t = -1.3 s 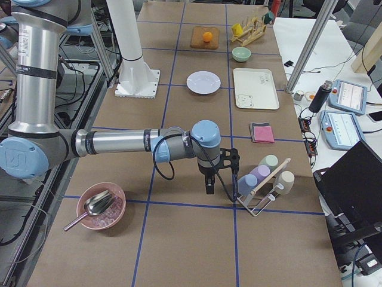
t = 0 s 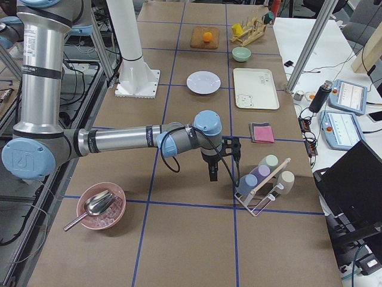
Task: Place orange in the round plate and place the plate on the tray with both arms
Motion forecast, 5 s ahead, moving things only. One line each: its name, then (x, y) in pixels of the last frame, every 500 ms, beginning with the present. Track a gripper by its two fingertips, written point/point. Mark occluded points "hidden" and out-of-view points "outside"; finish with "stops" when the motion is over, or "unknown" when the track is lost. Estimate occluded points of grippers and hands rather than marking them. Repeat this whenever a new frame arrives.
orange: (207, 37) (207, 37) (207, 37) (207, 37) (207, 37) (207, 37) (208, 48) (209, 61) (206, 78) (205, 80) (205, 82)
robot's left gripper: outside (214, 6)/(210, 10) (210, 22)/(207, 27) (209, 29)/(205, 34) (210, 34)/(207, 41) (209, 37)/(206, 42) (213, 43)/(211, 47) (210, 61)/(210, 67) (207, 77)/(207, 83) (207, 72)/(207, 80) (221, 39)/(218, 47)
robot's right gripper: (214, 159)/(215, 178) (214, 148)/(213, 166) (212, 148)/(211, 166) (211, 148)/(210, 166) (211, 149)/(210, 167) (212, 148)/(210, 166) (214, 145)/(213, 163) (219, 132)/(216, 149) (224, 118)/(219, 135) (225, 106)/(219, 122) (220, 91)/(213, 106)

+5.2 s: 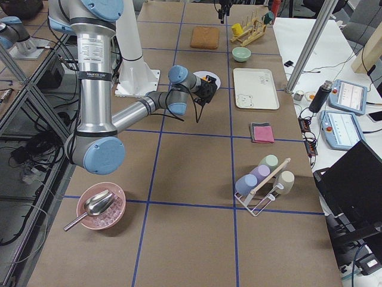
orange: (205, 83) (205, 83) (205, 83) (205, 83) (205, 83) (205, 83) (208, 82) (213, 82) (219, 78) (229, 73) (248, 74)
round white plate: (204, 83) (204, 83) (204, 83) (204, 83) (204, 83) (204, 83) (206, 81) (209, 80) (214, 77) (223, 72) (243, 73)
robot's left gripper: (227, 19)/(222, 26) outside outside outside stops
robot's right gripper: (216, 88)/(209, 102) (205, 83)/(198, 97) (194, 81)/(188, 95) (190, 80)/(183, 92) (191, 78)/(185, 87) (197, 84)/(191, 93) (200, 87)/(196, 92) (201, 88)/(200, 89) (207, 82)/(207, 82) (214, 76)/(214, 77) (236, 77)/(236, 77)

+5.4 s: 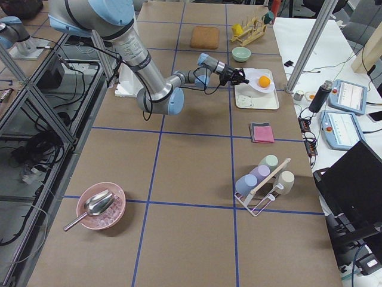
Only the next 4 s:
robot's right gripper: (249, 83)/(248, 83) (244, 82)/(239, 88) (243, 83)/(236, 95) (251, 114)/(251, 127) (228, 167)/(232, 186) (205, 186)/(207, 207) (203, 187)/(204, 209) stops

